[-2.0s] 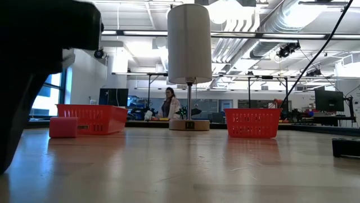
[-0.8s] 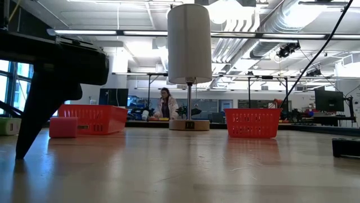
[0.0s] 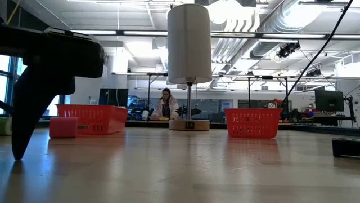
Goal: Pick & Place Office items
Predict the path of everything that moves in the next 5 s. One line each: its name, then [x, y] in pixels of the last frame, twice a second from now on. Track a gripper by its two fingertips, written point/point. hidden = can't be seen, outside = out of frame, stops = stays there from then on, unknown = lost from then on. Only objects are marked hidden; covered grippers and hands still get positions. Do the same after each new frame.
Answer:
robot's left gripper: outside/[15, 200] outside outside outside outside outside outside/[4, 116] outside outside outside outside

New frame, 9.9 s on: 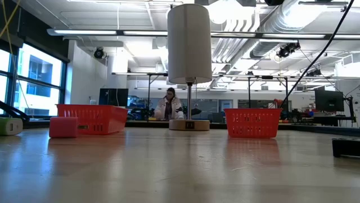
red block: hidden hidden hidden hidden hidden hidden [271, 25] [246, 24] [227, 24] [227, 25] [231, 24]
robot's left gripper: outside outside outside outside outside outside outside/[135, 14] [108, 21]/[118, 33] [122, 46]/[128, 60] [155, 54]/[153, 57] [144, 54]/[139, 43]
robot's right gripper: outside outside outside outside outside outside [275, 18]/[275, 28] [230, 32]/[233, 39] [212, 27]/[214, 34] [212, 31]/[214, 35] [219, 28]/[221, 33]

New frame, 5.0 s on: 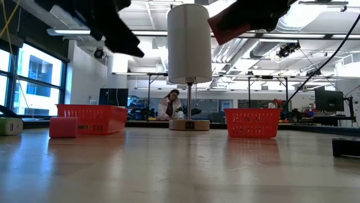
red block: [231, 24] [239, 45] [247, 72] [250, 97] [250, 117] [250, 124] stops
robot's left gripper: [144, 54]/[139, 43] [133, 71]/[129, 61] [131, 68]/[123, 56] [125, 63]/[112, 46] [125, 63]/[112, 45] [125, 63]/[112, 45] [125, 63]/[112, 45] [125, 63]/[114, 43] [124, 62]/[113, 40] [128, 65]/[120, 44] [144, 65]/[136, 40]
robot's right gripper: [219, 28]/[221, 33] [230, 50]/[234, 54] [245, 77]/[249, 79] [248, 106]/[251, 107] [251, 128]/[254, 128] [247, 128]/[252, 127] [240, 109]/[246, 110] [249, 67]/[255, 74] [285, 23]/[287, 39] outside/[342, 17] outside

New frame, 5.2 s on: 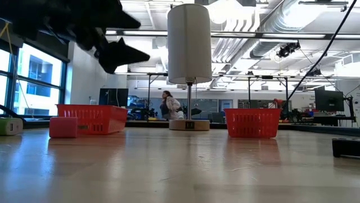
robot's left gripper: [150, 55]/[141, 24] [152, 42]/[142, 5] [156, 39]/[147, 3] [156, 39]/[147, 2] [155, 39]/[146, 2] [154, 38]/[144, 1] [154, 39]/[144, 2] [154, 39]/[144, 3] [154, 40]/[144, 4] [153, 42]/[142, 5] [148, 39]/[144, 12]

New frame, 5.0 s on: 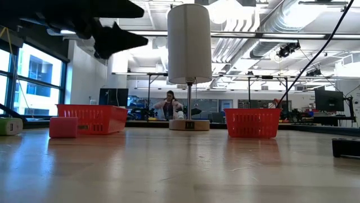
blue block: hidden hidden [355, 29] [304, 24] [226, 7] [201, 11] [201, 16] [201, 20] [200, 21] stops
robot's left gripper: [148, 39]/[144, 12] outside outside/[170, 22] outside/[176, 11] outside/[178, 1] outside [182, 11]/outside [185, 14]/[197, 8] [186, 14]/[195, 9] [187, 14]/[194, 10] [187, 15]/[193, 11]
robot's right gripper: outside outside outside [346, 34]/[306, 50] [239, 10]/[222, 22] [214, 25]/[205, 28] [206, 29]/[200, 29] [207, 31]/[200, 30] [206, 33]/[199, 32] [208, 32]/[199, 32] [211, 30]/[197, 31]

